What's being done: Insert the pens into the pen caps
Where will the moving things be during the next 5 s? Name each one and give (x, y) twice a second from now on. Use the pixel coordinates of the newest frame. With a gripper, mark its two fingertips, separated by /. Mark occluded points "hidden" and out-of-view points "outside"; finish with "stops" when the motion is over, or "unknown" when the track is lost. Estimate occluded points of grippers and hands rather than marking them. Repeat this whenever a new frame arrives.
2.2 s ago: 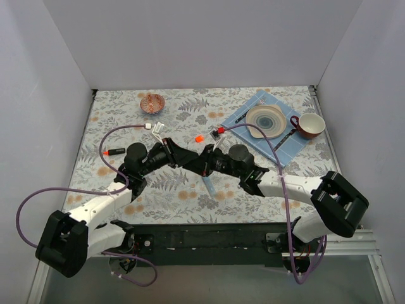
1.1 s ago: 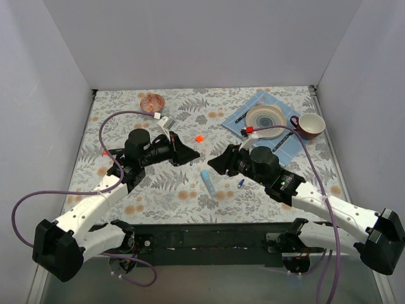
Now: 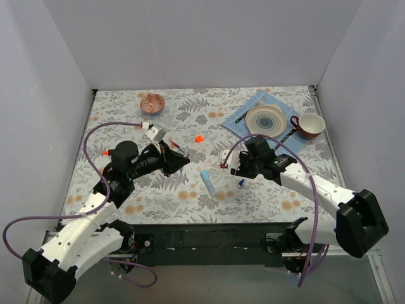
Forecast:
small dark blue pen cap: (241, 183) (241, 183) hidden hidden hidden hidden hidden hidden hidden (204, 138) (198, 138)
robot's left gripper: (189, 158)/(190, 160) (185, 155)/(187, 156) (185, 154)/(186, 156) (185, 154)/(186, 156) (184, 155)/(186, 156) (184, 155)/(185, 157) (184, 155)/(185, 156) (184, 155)/(185, 156) (189, 158)/(190, 159) (197, 162)/(197, 163) (198, 161)/(199, 162)
robot's right gripper: (240, 172)/(241, 164) (241, 180)/(240, 173) (242, 187)/(240, 180) (240, 185)/(238, 179) (236, 187)/(235, 182) (239, 186)/(238, 180) (239, 184)/(239, 183) (233, 176)/(233, 176) (213, 153)/(213, 153) (200, 139)/(200, 139) (196, 138)/(196, 138)

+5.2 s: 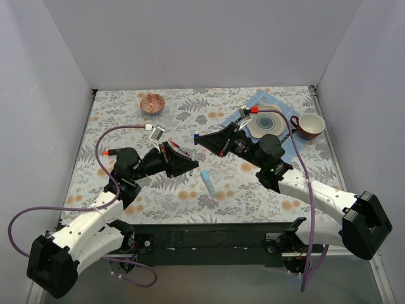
thin white pen: (192, 163) (191, 162) (191, 164) (193, 165) (196, 163) (199, 161) (198, 160) (197, 161) (193, 156) (186, 153) (185, 172)
small dark blue pen cap: (196, 138) (193, 141) (193, 144) (196, 149) (199, 149) (201, 147) (200, 147) (198, 147) (193, 142) (185, 139) (182, 159)
robot's left gripper: (198, 162)/(199, 163) (197, 162)/(198, 163) (197, 163)/(198, 164) (198, 164)/(198, 165) (201, 162)/(202, 163) (205, 160)/(205, 161) (203, 159)/(204, 161) (200, 160)/(201, 160) (198, 160)/(200, 161) (190, 146)/(191, 146) (186, 183)/(188, 182)
robot's right gripper: (196, 138)/(196, 138) (192, 140)/(192, 140) (193, 144)/(193, 144) (194, 150)/(194, 150) (197, 149)/(197, 149) (200, 149)/(200, 149) (198, 149)/(198, 149) (196, 150)/(196, 150) (195, 151)/(195, 151) (182, 180)/(194, 174) (207, 179)/(221, 175)

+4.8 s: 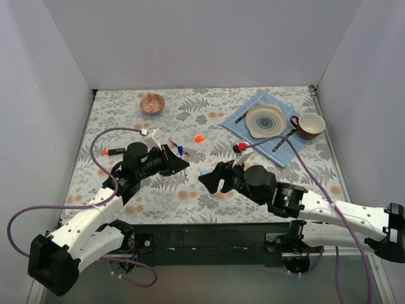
thin white pen: (184, 163) (187, 188) (193, 191) stops
small dark blue pen cap: (180, 150) (184, 176) (190, 180) stops
black highlighter with orange tip: (115, 152) (115, 152) (115, 152) (115, 152) (115, 152) (115, 152) (115, 153) (139, 154) (172, 153) (182, 153) (191, 155)
robot's left gripper: (187, 163)/(189, 163) (190, 191)/(192, 190) (189, 191)/(198, 186) (145, 163)/(155, 150) (115, 149)/(117, 138) (116, 158)/(118, 147) (116, 155)/(117, 150) (142, 156)/(145, 152) (173, 158)/(177, 154) (182, 157)/(186, 153) (188, 159)/(192, 156)
robot's right gripper: (199, 176)/(213, 171) (214, 180)/(228, 176) (216, 182)/(230, 177) (216, 182)/(230, 178) (217, 184)/(230, 178) (217, 184)/(230, 177) (216, 184)/(229, 178) (205, 166)/(218, 162) (191, 167)/(202, 163) (184, 165)/(193, 163) (187, 164)/(188, 164)

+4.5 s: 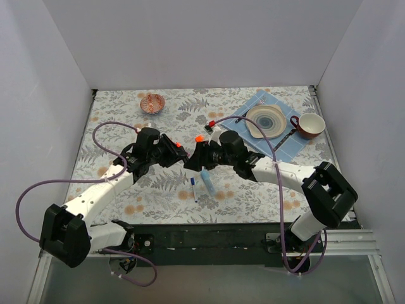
black highlighter with orange tip: (182, 153) (190, 155) (205, 156) (234, 151) (247, 150) (249, 151) (249, 152) (249, 154) (252, 153) stops
orange highlighter cap: (199, 138) (199, 138) (199, 138) (199, 138) hidden hidden hidden hidden (171, 177) stops
robot's left gripper: (182, 157)/(186, 153) (188, 159)/(192, 155) (186, 159)/(200, 153) (188, 126)/(203, 128) (198, 132)/(206, 138) (199, 138)/(203, 142) (186, 150)/(188, 155) (173, 169)/(173, 175) (173, 169)/(175, 184) (165, 126)/(186, 135) (161, 162)/(176, 151)
robot's right gripper: (184, 165)/(193, 163) (186, 164)/(188, 164) (202, 165)/(204, 165) (233, 161)/(235, 160) (241, 160)/(242, 159) (243, 160)/(244, 159) (243, 162)/(245, 161) (242, 163)/(244, 163) stops

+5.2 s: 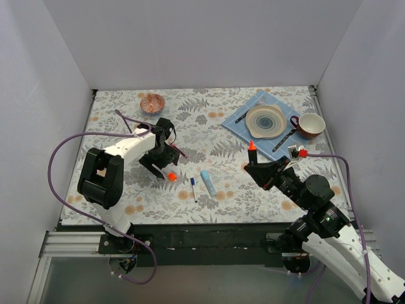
black highlighter with orange tip: (252, 155) (251, 156) (250, 157) (240, 163) (219, 175) (206, 178) (205, 174) (207, 174) (209, 166) (213, 160) (214, 164)
orange highlighter cap: (171, 177) (171, 177) (171, 177) (174, 174) (179, 167) hidden hidden hidden (207, 149) (209, 149) (210, 152)
robot's left gripper: (162, 178)/(174, 165) (165, 182)/(176, 171) (168, 184)/(175, 176) (167, 181)/(171, 177) (184, 162)/(188, 158) (193, 162)/(198, 158) (198, 165)/(203, 161) (201, 168)/(206, 165) (205, 172)/(217, 165) (201, 167)/(216, 165) (198, 151)/(213, 158)
robot's right gripper: (245, 165)/(247, 165) (244, 167)/(246, 166) (244, 167)/(245, 167) (236, 174)/(237, 174) (214, 192)/(215, 191) (205, 188)/(207, 188) (204, 185)/(205, 184) (205, 183)/(207, 182) (205, 174)/(206, 173) (210, 167)/(212, 166) (210, 175)/(210, 174)

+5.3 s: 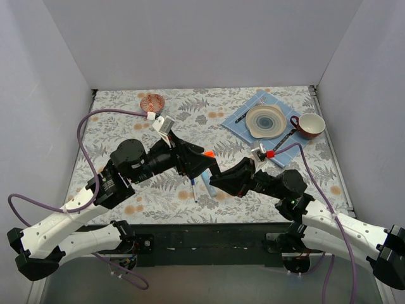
black highlighter with orange tip: (214, 167) (216, 170) (215, 173) (213, 176) (213, 175) (216, 173) (216, 172) (215, 166) (215, 165) (217, 164) (220, 160)
orange highlighter cap: (209, 156) (213, 160) (211, 162) (210, 166) (211, 165) (210, 164) (209, 164) (208, 158) (210, 155) (214, 154) (217, 151)
robot's left gripper: (204, 149)/(216, 158) (211, 154)/(218, 163) (211, 152)/(219, 165) (214, 156)/(216, 159) (219, 156)/(221, 159) (215, 157)/(217, 160) (214, 158)/(214, 161) (212, 154)/(212, 156) (220, 149)/(220, 151) (220, 149)/(221, 151) (224, 146)/(225, 149)
robot's right gripper: (210, 180)/(210, 178) (212, 183)/(211, 181) (210, 185)/(209, 183) (209, 187)/(208, 185) (206, 185)/(206, 183) (214, 180)/(213, 178) (215, 182)/(214, 180) (213, 177)/(212, 175) (212, 175)/(211, 173) (213, 174)/(213, 172) (216, 171)/(215, 168)

